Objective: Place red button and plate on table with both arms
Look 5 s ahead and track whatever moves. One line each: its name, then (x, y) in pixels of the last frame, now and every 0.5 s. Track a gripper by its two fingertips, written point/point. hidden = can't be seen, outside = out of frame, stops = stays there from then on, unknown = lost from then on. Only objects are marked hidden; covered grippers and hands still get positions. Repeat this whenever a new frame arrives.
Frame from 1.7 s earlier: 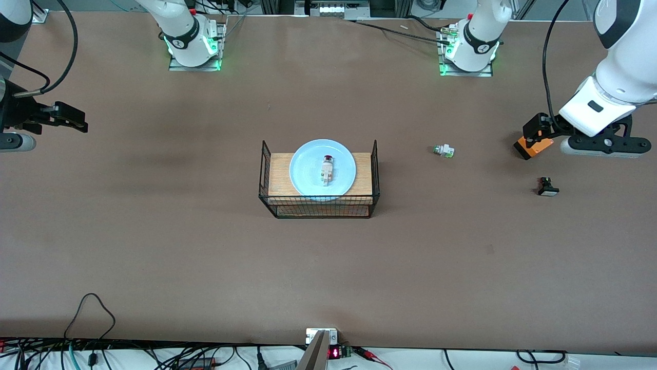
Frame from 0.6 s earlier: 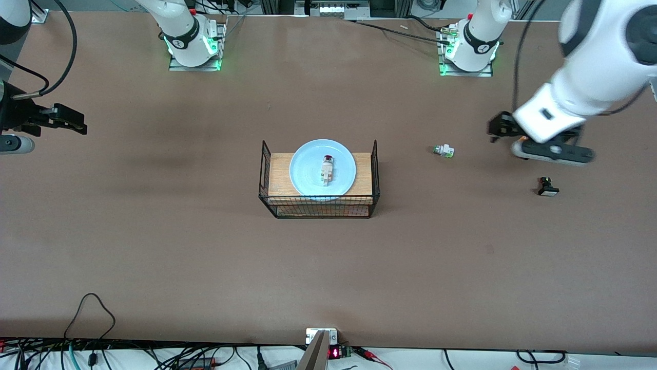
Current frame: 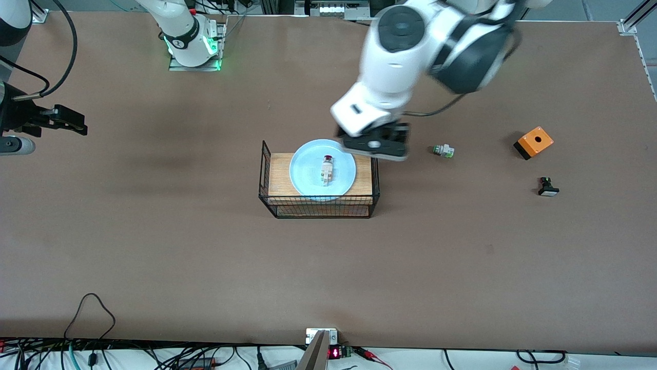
small white switch with red button: (326, 170) hidden hidden hidden hidden hidden (498, 195) (487, 197) stops
robot's left gripper: (347, 145)/(383, 151) (307, 168)/(339, 172) (310, 173)/(334, 176) (320, 173)/(331, 175) (366, 157)/(380, 158) (473, 185)/(486, 186) (493, 202)/(504, 204) (478, 199)/(489, 202) (477, 194)/(504, 200) (501, 171)/(535, 179) (523, 166)/(563, 174)
robot's right gripper: (42, 133)/(84, 131) (42, 133)/(84, 132) (42, 133)/(84, 132) (42, 133)/(84, 132) (41, 133)/(84, 132) (41, 133)/(84, 132) (71, 140)/(111, 135) (105, 133)/(139, 139) (177, 118)/(209, 133) (209, 126)/(237, 146) (252, 134)/(274, 157)

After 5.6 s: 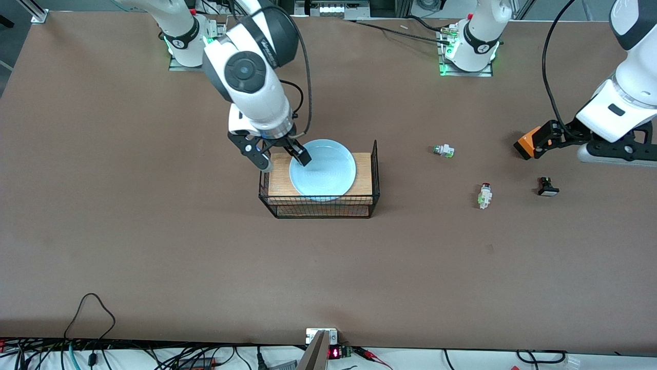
light blue plate: (322, 170) (322, 170) (324, 170) (329, 171) (324, 168) (319, 159) (310, 138) (282, 112) (254, 86) (219, 107) (182, 138)
robot's left gripper: (537, 155)/(580, 159) (549, 156)/(592, 161) stops
robot's right gripper: (279, 140)/(301, 161) (287, 151)/(309, 170) (290, 152)/(310, 169) (297, 157)/(305, 164) (301, 155)/(303, 156) (296, 136)/(297, 137) (292, 117)/(293, 118) (279, 93)/(279, 93) (237, 57)/(237, 58) (164, 86)/(165, 86) (122, 130)/(123, 130)

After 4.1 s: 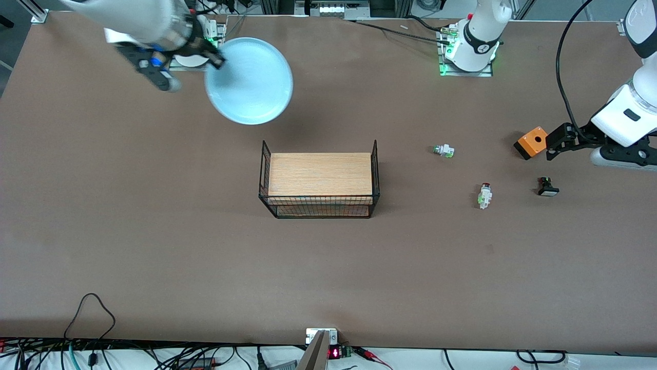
light blue plate: (248, 81) (212, 112) (176, 143) (159, 167) (170, 182) (180, 196) (184, 201) stops
robot's right gripper: (221, 55)/(222, 55) (153, 95)/(154, 96) (122, 137)/(123, 137) (117, 170)/(118, 169) (131, 185)/(132, 185) (149, 199)/(150, 198) (155, 204)/(156, 204) (156, 208)/(157, 208) (154, 209)/(165, 207) (147, 211)/(172, 207) (144, 212)/(170, 207)

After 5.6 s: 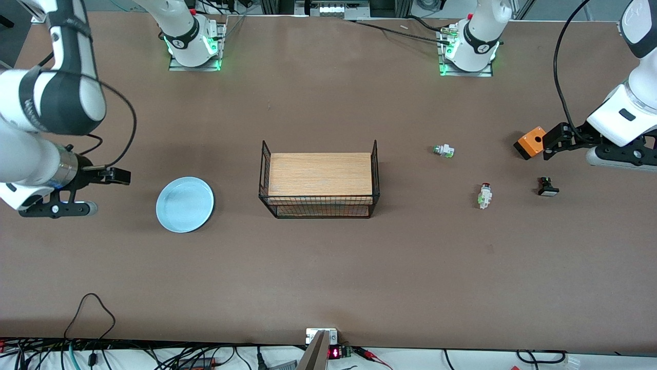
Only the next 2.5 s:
robot's right gripper: (89, 181)/(126, 181) (67, 157)/(108, 160) (27, 122)/(67, 128) (34, 118)/(74, 119) (40, 127)/(84, 126) (37, 132)/(81, 131)

